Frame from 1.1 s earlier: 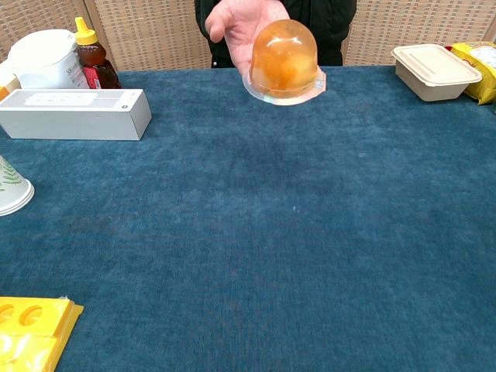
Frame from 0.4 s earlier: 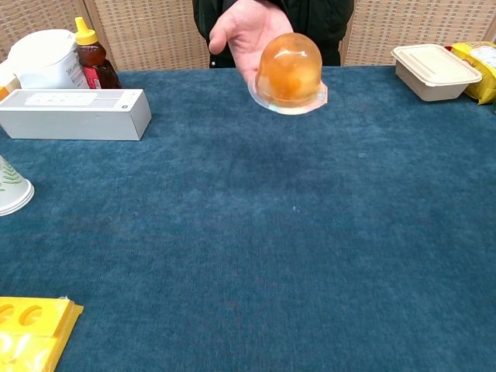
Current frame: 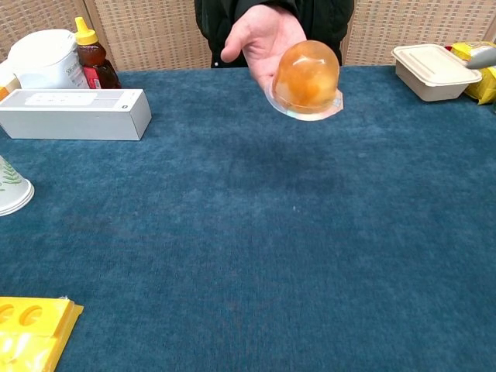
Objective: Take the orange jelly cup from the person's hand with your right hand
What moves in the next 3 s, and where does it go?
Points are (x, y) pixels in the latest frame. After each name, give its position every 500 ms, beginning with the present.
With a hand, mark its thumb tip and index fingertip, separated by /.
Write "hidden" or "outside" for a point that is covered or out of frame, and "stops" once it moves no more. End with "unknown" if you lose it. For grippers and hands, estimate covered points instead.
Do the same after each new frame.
orange jelly cup: (305, 81) (308, 91) (309, 90) (311, 83) (354, 61) (444, 79) (402, 133)
human hand: (226, 60)/(295, 109) (230, 71)/(298, 117) (231, 71)/(299, 115) (230, 66)/(299, 109) (232, 53)/(304, 92) (216, 39)/(294, 82) (196, 28)/(273, 71)
five-fingered robot hand: (467, 65)/(449, 0) (358, 79)/(318, 4) (320, 99)/(289, 40) (313, 93)/(295, 53) (353, 70)/(337, 28) (447, 85)/(433, 46) (413, 131)/(396, 88)

